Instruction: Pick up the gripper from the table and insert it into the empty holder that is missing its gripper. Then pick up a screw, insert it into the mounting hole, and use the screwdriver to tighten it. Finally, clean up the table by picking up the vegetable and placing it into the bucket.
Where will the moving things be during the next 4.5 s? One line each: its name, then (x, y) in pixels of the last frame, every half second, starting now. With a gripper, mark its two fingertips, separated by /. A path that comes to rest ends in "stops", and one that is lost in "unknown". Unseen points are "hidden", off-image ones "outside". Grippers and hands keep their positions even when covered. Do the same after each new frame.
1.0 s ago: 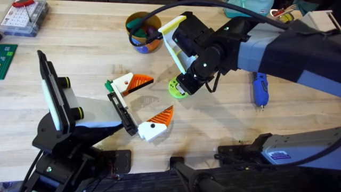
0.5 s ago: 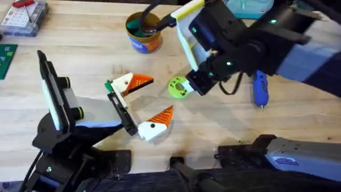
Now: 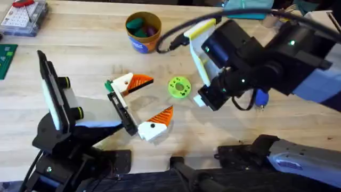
robot's right gripper: (199, 97)/(199, 97) (189, 109)/(208, 93) (180, 104)/(198, 89) (179, 102)/(195, 89) (179, 99)/(191, 90) (179, 97)/(188, 90) (179, 96)/(186, 90) (182, 93)/(183, 92) (183, 93)/(183, 93) (181, 85)/(181, 85)

